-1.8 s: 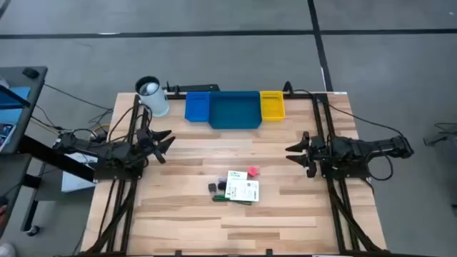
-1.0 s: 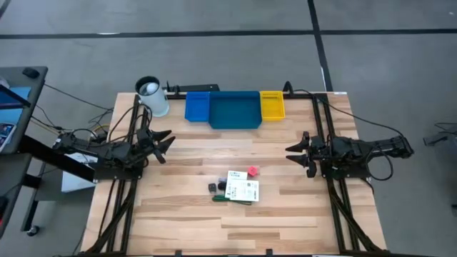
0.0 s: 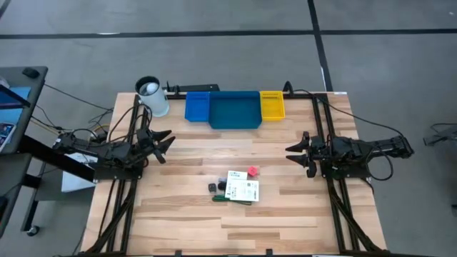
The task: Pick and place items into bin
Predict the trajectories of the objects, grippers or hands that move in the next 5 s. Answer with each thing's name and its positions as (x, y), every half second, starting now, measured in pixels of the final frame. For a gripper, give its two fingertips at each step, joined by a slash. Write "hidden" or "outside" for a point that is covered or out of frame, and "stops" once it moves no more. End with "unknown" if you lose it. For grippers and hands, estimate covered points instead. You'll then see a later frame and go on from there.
robot's right gripper: (286, 156)/(285, 150) (286, 156)/(285, 150) (286, 156)/(285, 150) (286, 157)/(285, 150) (286, 156)/(285, 150) (286, 156)/(285, 150) (286, 153)/(285, 147) (286, 154)/(285, 155) (282, 171)/(282, 172) (277, 182)/(279, 183) (270, 189)/(272, 190)

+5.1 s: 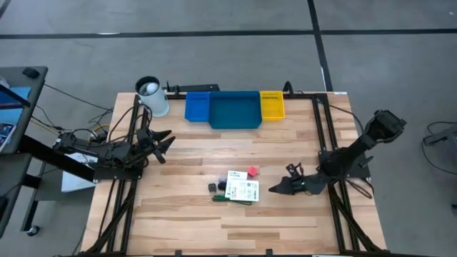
robot's right gripper: (268, 191)/(270, 191) (262, 196)/(264, 197) (258, 193)/(261, 194) (255, 193)/(258, 194) (254, 193)/(258, 194) (254, 194)/(258, 195) stops

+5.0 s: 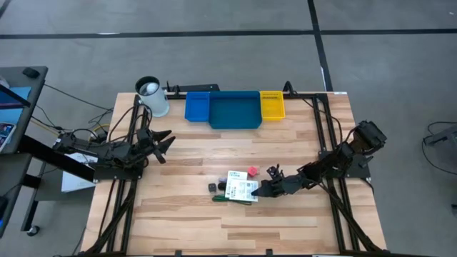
white printed card: (242, 190) (242, 191) (243, 191) (243, 193) (240, 192) (243, 176) (255, 135) (266, 94) (275, 82) (279, 90) (281, 99)
robot's right gripper: (251, 194)/(255, 194) (252, 195)/(254, 195) (253, 196)/(254, 196) (253, 196)/(254, 196) (252, 198)/(253, 198) (245, 184)/(245, 184) (248, 128)/(247, 128) (267, 92)/(267, 91) (278, 94)/(280, 93) (287, 100)/(290, 99) (282, 109)/(285, 109)

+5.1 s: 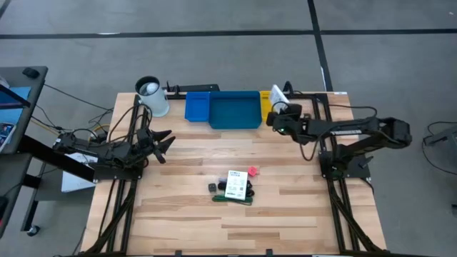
white printed card: (279, 100) (274, 98) (275, 100) (276, 103) (276, 104) (276, 104) (276, 104) (276, 104) (273, 106) stops
robot's right gripper: (281, 109)/(283, 109) (277, 107)/(279, 107) (276, 109)/(279, 109) (276, 109)/(279, 109) (275, 109)/(280, 109) (275, 109)/(279, 109) (274, 110)/(279, 110) (274, 111)/(278, 111) (268, 106)/(272, 106) (266, 108)/(270, 108) (249, 135)/(251, 133)

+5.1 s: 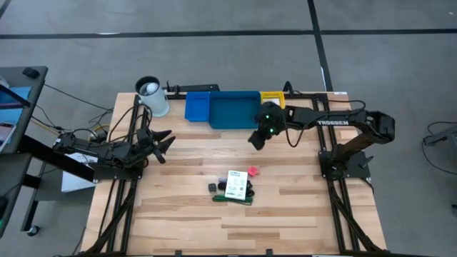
robot's left gripper: (172, 131)/(175, 137) (172, 131)/(175, 137) (172, 131)/(175, 137) (172, 131)/(175, 137) (172, 131)/(175, 137) (173, 133)/(174, 135) (173, 134)/(174, 135) (181, 152)/(181, 151) (187, 157)/(189, 156) (196, 162)/(198, 161) (203, 166)/(206, 167)
robot's right gripper: (248, 142)/(250, 140) (260, 150)/(260, 147) (277, 142)/(277, 140) (276, 159)/(277, 157) (279, 150)/(280, 149) stops

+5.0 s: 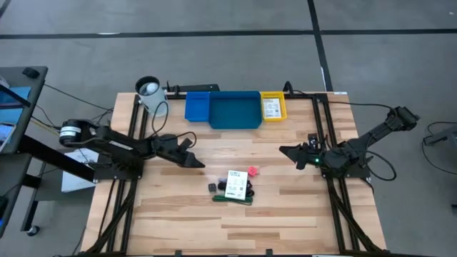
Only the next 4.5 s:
robot's left gripper: (203, 166)/(206, 167) (209, 168)/(212, 168) (212, 167)/(216, 166) (215, 163)/(218, 163) (217, 162)/(221, 162) (218, 161)/(222, 162) (219, 163)/(222, 163) (222, 167)/(226, 168) stops

